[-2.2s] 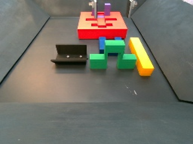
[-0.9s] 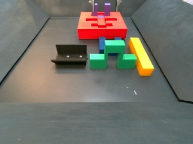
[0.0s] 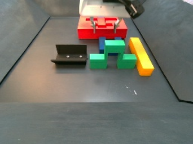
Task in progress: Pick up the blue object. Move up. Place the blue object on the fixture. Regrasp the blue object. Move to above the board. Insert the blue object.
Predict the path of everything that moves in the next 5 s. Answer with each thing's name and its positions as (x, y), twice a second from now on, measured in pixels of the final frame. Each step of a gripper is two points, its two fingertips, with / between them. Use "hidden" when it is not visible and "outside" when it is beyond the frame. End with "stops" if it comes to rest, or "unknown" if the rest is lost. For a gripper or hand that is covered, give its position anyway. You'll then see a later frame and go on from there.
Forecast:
blue U-shaped block: (111, 46) (111, 46) (111, 46) (111, 46) (111, 46) (110, 46) (112, 46) (112, 42) (114, 36) (108, 30) (99, 23)
gripper: (94, 31)/(113, 32) (92, 35)/(110, 36) (91, 39)/(109, 39) (93, 41)/(110, 42) (97, 41)/(105, 41) (96, 41)/(104, 41) (98, 41)/(105, 41) (98, 38)/(106, 38) (99, 30)/(107, 31) (92, 27)/(101, 27) (84, 17)/(93, 17)

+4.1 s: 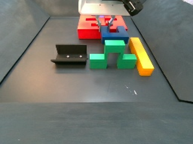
blue U-shaped block: (115, 35) (106, 29) (98, 22) (89, 18) (80, 19) (72, 21) (65, 21) (60, 22) (61, 29) (61, 35) (62, 39)
gripper: (99, 30)/(107, 30) (91, 26)/(99, 26) (82, 15)/(91, 15) (75, 10)/(83, 10) (67, 10)/(75, 10) (57, 13)/(66, 14) (47, 6)/(58, 7) (45, 12)/(55, 14) (46, 20)/(57, 20) (44, 24)/(55, 24) (50, 30)/(60, 30)

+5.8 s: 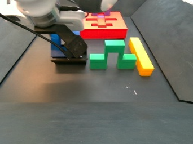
blue U-shaped block: (65, 45) (68, 46) stops
gripper: (50, 34)/(60, 35) (53, 35)/(63, 36) (48, 35)/(70, 36) (44, 32)/(66, 32) (46, 28)/(67, 27) (52, 25)/(72, 24) (46, 17)/(67, 21) (34, 11)/(59, 14) (40, 16)/(62, 19) (41, 21)/(62, 22) (45, 28)/(65, 27)

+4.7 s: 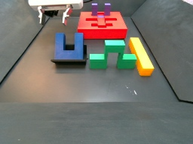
blue U-shaped block: (69, 47) (69, 47) (69, 47) (68, 47) (67, 47) (67, 47) (66, 47) (66, 46) (65, 46) (61, 36) (55, 17)
gripper: (42, 24)/(63, 24) (46, 30)/(66, 28) (42, 33)/(62, 32) (42, 34)/(62, 35) (46, 36)/(67, 37) (45, 38)/(66, 39) (52, 38)/(61, 38) (51, 37)/(61, 38) (52, 37)/(61, 37) (50, 35)/(59, 36) outside

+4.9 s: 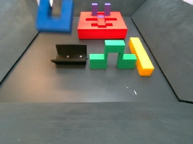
blue U-shaped block: (55, 17) hidden hidden hidden hidden hidden hidden (102, 1) (102, 9) (103, 12) (105, 15)
gripper: (39, 2)/(50, 3) outside outside outside outside outside outside outside outside/(97, 0) (89, 1)/(98, 2) (92, 5)/(100, 6)

